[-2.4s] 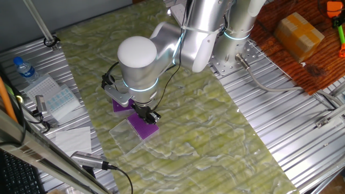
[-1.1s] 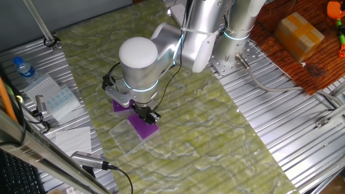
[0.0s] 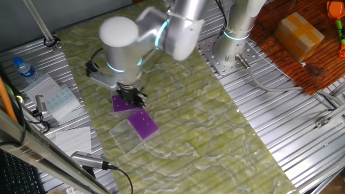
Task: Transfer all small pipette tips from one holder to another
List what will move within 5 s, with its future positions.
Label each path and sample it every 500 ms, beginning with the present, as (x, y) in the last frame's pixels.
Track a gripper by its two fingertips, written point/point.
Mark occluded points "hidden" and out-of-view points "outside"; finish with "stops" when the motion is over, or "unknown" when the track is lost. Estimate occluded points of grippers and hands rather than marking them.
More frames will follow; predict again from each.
small clear pipette tip: (128, 105) (128, 105) (128, 105) (128, 105) (127, 104) (129, 104) (136, 114) (144, 125) (148, 130) stops
orange and green toy shovel: (338, 25) (338, 25) (338, 25) (338, 25) (337, 25) (334, 24) (334, 22) (335, 16) (335, 10) (333, 8) (332, 11)
gripper: (140, 109)/(132, 105) (132, 106)/(124, 103) (129, 105)/(125, 103) (129, 106)/(125, 104) (127, 104)/(126, 104) (128, 101)/(127, 101) (134, 112)/(133, 112) (143, 123)/(142, 123) (145, 128)/(145, 127) (147, 129)/(146, 128) (148, 129)/(147, 129)

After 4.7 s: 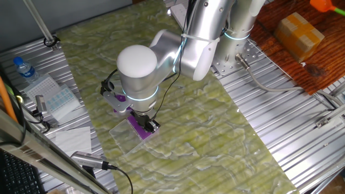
orange and green toy shovel: (332, 9) (332, 13) (332, 16) (332, 16) (332, 14) (331, 9) (329, 5) (328, 6) (329, 11) (331, 13) (333, 12)
gripper: (147, 130)/(147, 129) (148, 129)/(148, 129) (148, 130)/(147, 129) (148, 130)/(147, 130) (148, 126)/(140, 121) (136, 111)/(128, 108) (123, 106)/(115, 103) (122, 108)/(114, 105) (121, 107)/(116, 106) (120, 107)/(117, 106) (119, 102)/(118, 102)

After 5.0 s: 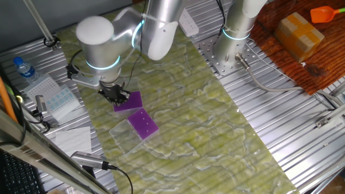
small clear pipette tip: (118, 105) (119, 101) (126, 107) (133, 114) (134, 116) stops
orange and green toy shovel: (333, 12) (331, 11) (332, 13) (333, 15) (333, 16) (331, 16) (330, 19) (331, 21) (332, 18) (333, 16) (334, 16)
gripper: (119, 104)/(118, 104) (121, 101)/(120, 101) (130, 108)/(129, 107) (133, 113)/(132, 113) (134, 115)/(133, 114) (134, 116)/(134, 115) (134, 116)/(134, 116) (134, 116)/(134, 116) (136, 117)/(132, 115) (132, 107)/(124, 104) (129, 102)/(120, 100)

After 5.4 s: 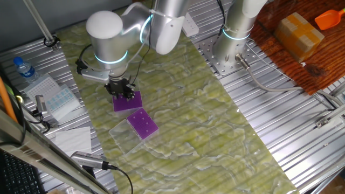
small clear pipette tip: (121, 97) (121, 97) (121, 97) (120, 97) (121, 95) (124, 99) (133, 112) (138, 121) stops
orange and green toy shovel: (335, 16) (334, 18) (333, 19) (331, 20) (329, 20) (327, 20) stops
gripper: (128, 100)/(119, 98) (127, 98)/(118, 96) (124, 98)/(120, 97) (122, 98)/(121, 97) (121, 95)/(120, 95) (125, 99)/(124, 99) (134, 112)/(133, 112) (138, 119)/(137, 119) stops

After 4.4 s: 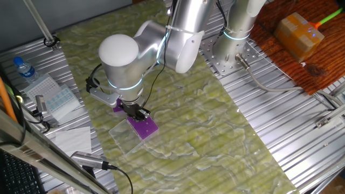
orange and green toy shovel: (325, 19) (326, 19) (326, 19) (325, 18) (325, 20) (324, 29) (324, 36) (320, 37) (318, 37) stops
gripper: (138, 120)/(137, 120) (138, 121)/(138, 121) (139, 121)/(137, 121) (137, 117)/(130, 114) (127, 106)/(118, 104) (120, 103)/(111, 101) stops

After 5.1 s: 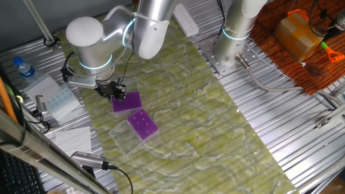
small clear pipette tip: (114, 99) (114, 99) (115, 99) (115, 99) (115, 99) (117, 96) (122, 100) (137, 112) (145, 126) stops
gripper: (120, 100)/(111, 99) (118, 100)/(112, 99) (117, 100)/(113, 99) (116, 99)/(114, 98) (116, 97)/(116, 97) (119, 93)/(118, 93) (126, 101)/(126, 101) (139, 115)/(139, 115) (144, 125)/(143, 125) stops

